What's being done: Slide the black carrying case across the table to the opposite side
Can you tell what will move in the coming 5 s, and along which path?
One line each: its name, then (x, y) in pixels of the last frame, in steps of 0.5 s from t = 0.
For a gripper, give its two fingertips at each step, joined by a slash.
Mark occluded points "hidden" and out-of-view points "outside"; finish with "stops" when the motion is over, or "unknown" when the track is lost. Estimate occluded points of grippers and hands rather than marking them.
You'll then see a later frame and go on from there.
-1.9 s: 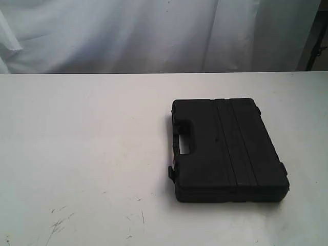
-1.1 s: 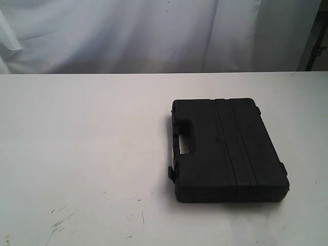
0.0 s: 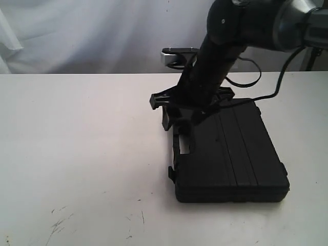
black carrying case: (228, 149) (228, 149) (228, 149) (228, 149) (216, 149) (174, 140) (160, 138) (161, 141) stops
robot's right gripper: (165, 128)/(191, 124) (160, 144)/(186, 140) (156, 146)/(181, 142) (156, 156)/(179, 152) (160, 154)/(167, 153) (118, 133)/(126, 133) (109, 128)/(116, 129) (110, 136)/(117, 137) (109, 137)/(117, 138) (102, 135)/(119, 137) (96, 115)/(112, 117)

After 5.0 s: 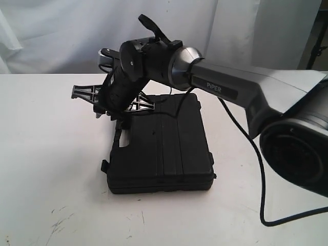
robot's right gripper: (96, 115)/(112, 117) (115, 74)/(115, 74) (154, 99)/(154, 99) (221, 77)/(221, 77) outside outside outside outside stops

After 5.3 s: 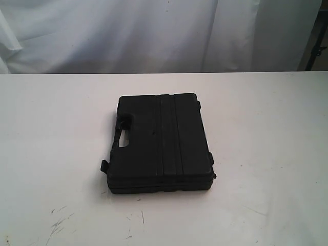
black carrying case: (160, 142) (160, 142) (160, 142) (160, 142) (160, 142) (160, 142) (159, 143) (158, 144) (157, 144) (130, 148) (97, 153)
robot's left gripper: outside outside (58, 100)/(70, 98) (85, 112)/(110, 110) (100, 138)/(124, 137) (102, 148)/(125, 147) (108, 147)/(131, 148) (116, 149)/(124, 149) (117, 150)/(124, 150) (91, 154)/(99, 155) (58, 149)/(64, 149)

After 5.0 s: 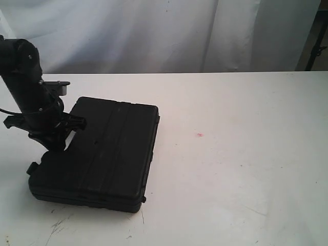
black carrying case: (97, 153) (91, 153) (84, 152) (80, 152) stops
robot's left gripper: (58, 149)/(64, 149) (42, 149)/(49, 149) (36, 149)/(44, 149) (25, 149)/(51, 148) (27, 126)/(39, 125) (16, 70)/(16, 70) outside outside outside outside outside

